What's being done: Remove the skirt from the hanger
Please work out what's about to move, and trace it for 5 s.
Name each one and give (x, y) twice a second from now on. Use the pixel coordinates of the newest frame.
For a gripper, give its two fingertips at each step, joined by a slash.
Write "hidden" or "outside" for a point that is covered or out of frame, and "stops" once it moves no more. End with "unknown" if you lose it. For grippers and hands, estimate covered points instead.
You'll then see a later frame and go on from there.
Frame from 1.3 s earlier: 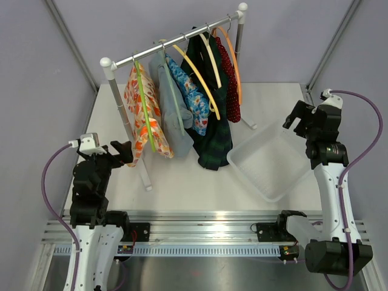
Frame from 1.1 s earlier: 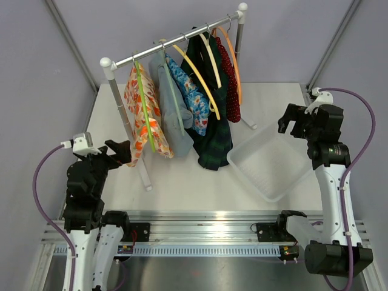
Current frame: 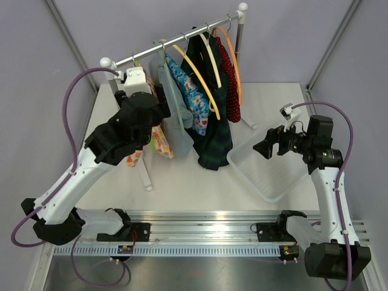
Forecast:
orange floral skirt: (145, 118) (144, 122) (143, 127) (140, 134) (145, 152) (149, 171) (151, 175) (171, 159) (188, 167) (193, 180) (194, 186)
lime green hanger: (143, 101) (138, 105) (133, 109) (128, 116) (132, 133) (135, 150) (134, 156) (127, 161) (122, 162) (131, 145) (134, 122)
pale mint hanger: (172, 89) (172, 89) (173, 89) (173, 90) (177, 90) (181, 91) (180, 89) (173, 89) stops
robot's left gripper: (138, 103)/(161, 99) (145, 97)/(147, 96) (141, 87)/(143, 87) (125, 119)/(127, 119) (134, 153)/(136, 153) (132, 157)/(133, 157) (129, 162)/(131, 162) (122, 166)/(124, 166) (118, 165)/(119, 165) (121, 155)/(123, 155) (133, 124)/(135, 124)
robot's right gripper: (254, 147)/(269, 138) (254, 147)/(270, 137) (255, 147)/(270, 137) (252, 157)/(263, 143) (220, 184)/(219, 163) (165, 170)/(173, 150) (159, 151)/(159, 151) (180, 120)/(180, 120) (209, 134)/(209, 134) (203, 164)/(204, 149) (225, 172)/(228, 152)

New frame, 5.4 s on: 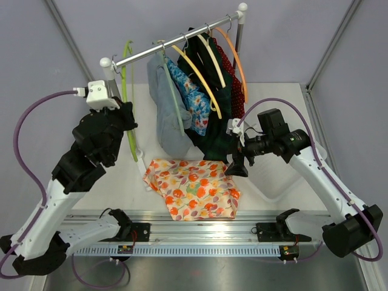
orange floral skirt: (194, 187) (194, 187) (194, 187) (194, 187) (194, 187) (195, 188) (207, 185) (239, 166) (271, 148) (278, 154) (271, 160)
lime green hanger: (128, 99) (127, 100) (126, 102) (125, 103) (127, 102) (129, 103) (129, 105) (133, 104) (137, 103) stops
robot's left gripper: (128, 103)/(130, 102) (130, 93)/(132, 92) (129, 99)/(131, 98) (117, 108)/(140, 101) (100, 148)/(125, 147) (94, 167)/(118, 166) (84, 168)/(107, 171) (92, 146)/(115, 152) (101, 137)/(123, 146) (107, 132)/(129, 144) (129, 117)/(148, 127)
robot's right gripper: (225, 173)/(227, 153) (225, 173)/(227, 153) (225, 173)/(227, 153) (226, 180)/(224, 160) (220, 205)/(210, 184) (208, 191)/(208, 188) (215, 160)/(215, 160) (269, 117)/(269, 117) (291, 121)/(291, 121) (296, 153)/(296, 153) (278, 166)/(278, 166)

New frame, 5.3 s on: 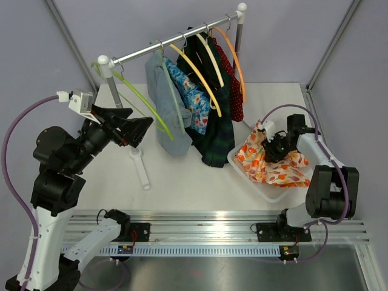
lime green hanger: (135, 99) (137, 99) (137, 93) (131, 93) (129, 92) (136, 104) (132, 102) (127, 100) stops
light blue denim skirt: (170, 108) (170, 108) (169, 103) (169, 109) (167, 107) (165, 105) (158, 114) (152, 126) (154, 148) (154, 162) (152, 162)
pale mint hanger: (172, 89) (172, 89) (169, 85) (168, 90) (166, 88) (165, 83) (155, 96) (144, 109) (142, 130) (141, 144) (141, 145)
robot's left gripper: (132, 109)/(152, 116) (154, 85)/(179, 82) (157, 83)/(178, 79) (157, 87)/(175, 85) (167, 87)/(169, 87) (165, 79)/(168, 79) (156, 91)/(159, 91) (147, 112)/(149, 112) (145, 142)/(147, 142) (143, 151)/(145, 151) (141, 151)/(143, 151)
robot's right gripper: (266, 160)/(269, 157) (268, 142)/(286, 133) (261, 144)/(278, 136) (261, 144)/(277, 136) (261, 144)/(277, 135) (260, 144)/(277, 135) (259, 146)/(275, 136) (255, 156)/(266, 141) (216, 174)/(215, 151) (158, 187)/(165, 163) (151, 184)/(154, 172)

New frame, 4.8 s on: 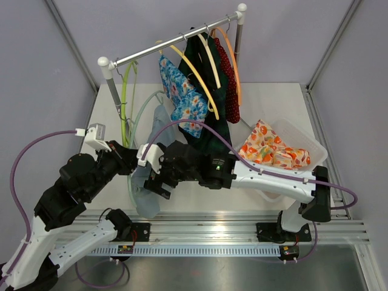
light blue denim skirt: (152, 162) (153, 162) (172, 145) (198, 170) (201, 192) stops
pale mint hanger: (141, 144) (141, 145) (139, 147) (142, 153) (144, 150) (142, 130) (136, 108) (137, 95) (137, 95) (137, 98) (135, 98)
robot's left gripper: (142, 150)/(144, 150) (142, 152)/(143, 152) (137, 155)/(139, 155) (141, 160)/(143, 161) (141, 159)/(143, 160) (141, 134)/(144, 134) (139, 107)/(141, 107) (139, 96)/(142, 96) (140, 100)/(144, 99) (120, 106)/(144, 102) (101, 139)/(127, 143)
robot's right gripper: (152, 189)/(159, 165) (155, 163)/(155, 163) (206, 126)/(206, 126) (222, 156)/(222, 155) (216, 177)/(215, 158) (230, 163)/(235, 141) (230, 169)/(235, 148) (230, 170)/(234, 149) (231, 172)/(234, 150) (233, 184)/(230, 162) (222, 208)/(213, 188)

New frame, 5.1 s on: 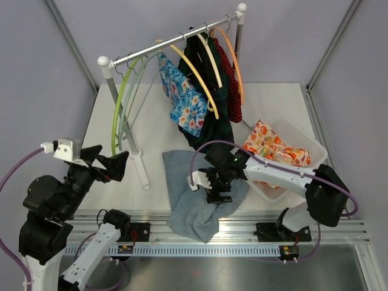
light blue denim skirt: (201, 193) (210, 167) (249, 144) (286, 150) (285, 154) (281, 155) stops
blue floral skirt: (184, 97) (184, 97) (184, 97) (184, 97) (183, 97) (183, 97) (183, 97) (183, 97) (183, 97) (182, 98) (188, 89)
yellow hanger: (193, 77) (193, 77) (193, 76) (193, 75) (192, 75) (192, 75) (192, 75) (192, 75) (192, 75) (191, 75) (196, 68)
robot's left gripper: (102, 145)/(128, 151) (110, 151)/(133, 162) (113, 144)/(135, 157) (116, 140)/(138, 154) (120, 136)/(141, 151) (132, 134)/(150, 147) (140, 131)/(158, 140) (143, 135)/(161, 140) (140, 140)/(158, 146) (137, 145)/(155, 151) (136, 145)/(154, 151)
robot's right gripper: (218, 203)/(212, 185) (213, 156)/(213, 156) (274, 124)/(274, 124) (312, 128)/(312, 128) (285, 143)/(286, 142) (279, 158)/(288, 149) (245, 138)/(254, 116) (195, 95)/(211, 79) (197, 85)/(204, 79) (198, 82)/(198, 81) (203, 75)/(204, 74)

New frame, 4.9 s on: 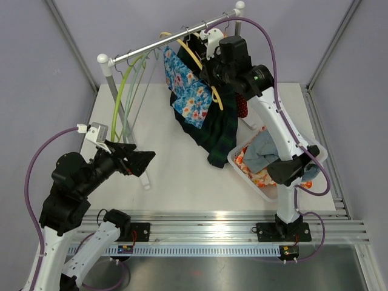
blue floral skirt: (187, 89) (190, 87) (193, 89) (203, 115) (206, 135) (207, 140) (191, 150) (182, 168) (181, 185) (188, 183) (189, 183)
yellow hanger: (196, 68) (198, 65) (202, 67) (209, 93) (210, 112) (213, 118) (225, 121) (228, 125) (222, 125) (212, 104) (201, 88)
robot's left gripper: (136, 145)/(154, 151) (136, 145)/(154, 151) (135, 144)/(153, 151) (146, 142)/(164, 150) (191, 148)/(211, 163) (210, 150)/(210, 150) (159, 131)/(159, 131) (167, 135)/(167, 136) (193, 141)/(193, 141) (175, 138)/(195, 153) (141, 155)/(159, 171)
robot's right gripper: (202, 75)/(203, 75) (205, 73)/(206, 73) (210, 72)/(211, 71) (222, 101)/(223, 100) (225, 126)/(226, 125) (231, 127)/(231, 126) (240, 128)/(241, 128) (244, 131)/(244, 130) (239, 133)/(239, 132) (223, 113)/(224, 112) (209, 91)/(210, 90)

